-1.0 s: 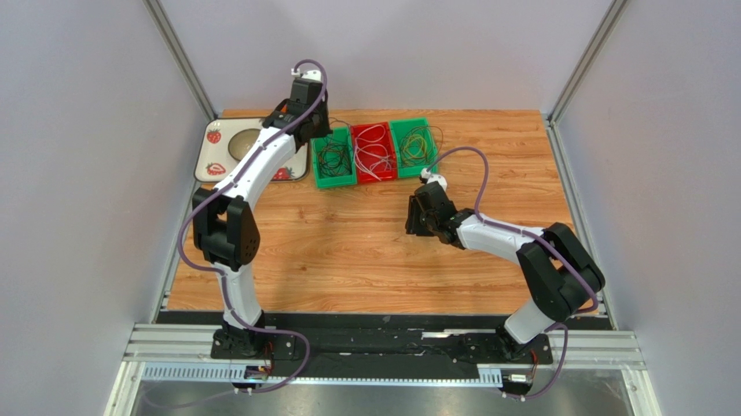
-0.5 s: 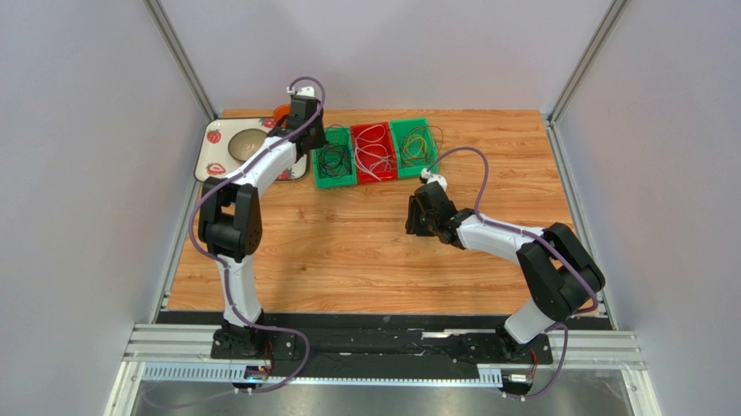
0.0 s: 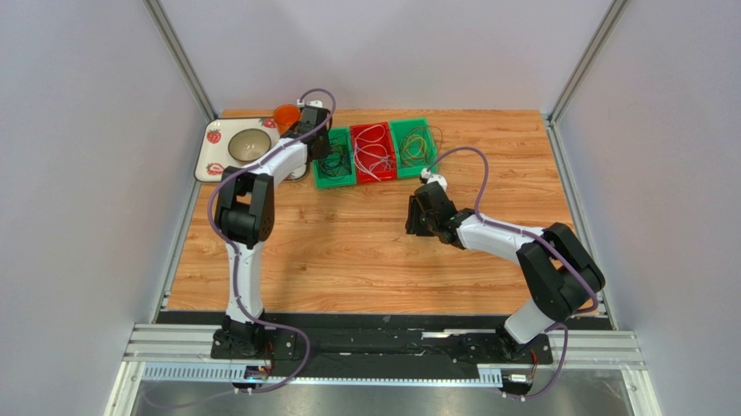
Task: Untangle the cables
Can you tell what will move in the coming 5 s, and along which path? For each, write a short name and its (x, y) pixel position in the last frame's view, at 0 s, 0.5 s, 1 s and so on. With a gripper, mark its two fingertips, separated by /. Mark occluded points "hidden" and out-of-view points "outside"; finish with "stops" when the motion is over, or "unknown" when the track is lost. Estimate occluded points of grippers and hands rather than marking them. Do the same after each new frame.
robot's left gripper: (322, 152)/(322, 152) (327, 148)/(333, 148) (317, 151)/(330, 151) (332, 140)/(347, 141) (361, 131)/(376, 135) (360, 143)/(365, 145) (347, 148)/(347, 148) (324, 156)/(324, 156) (334, 157)/(335, 157) (328, 156)/(339, 157) (323, 136)/(339, 137)

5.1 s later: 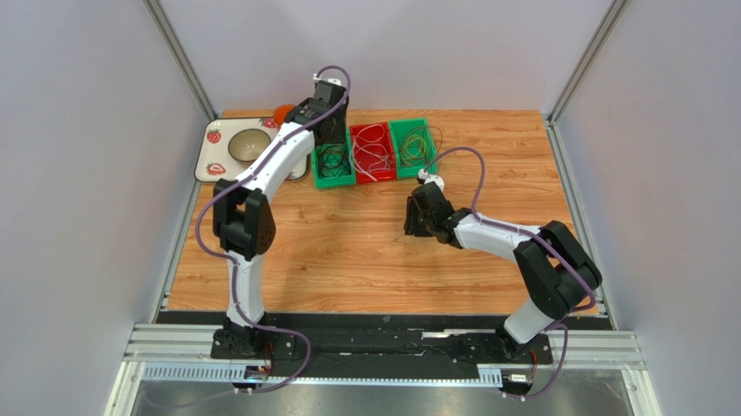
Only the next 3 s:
robot's left gripper: (320, 137)/(337, 137) (283, 166)/(312, 165) (249, 211)/(283, 208) (250, 225)/(283, 222) stops
robot's right gripper: (405, 227)/(416, 227) (405, 227)/(416, 227) (397, 227)/(422, 227) (390, 222)/(415, 219) (414, 201)/(442, 199) (441, 231)/(469, 231) (440, 234)/(469, 234)

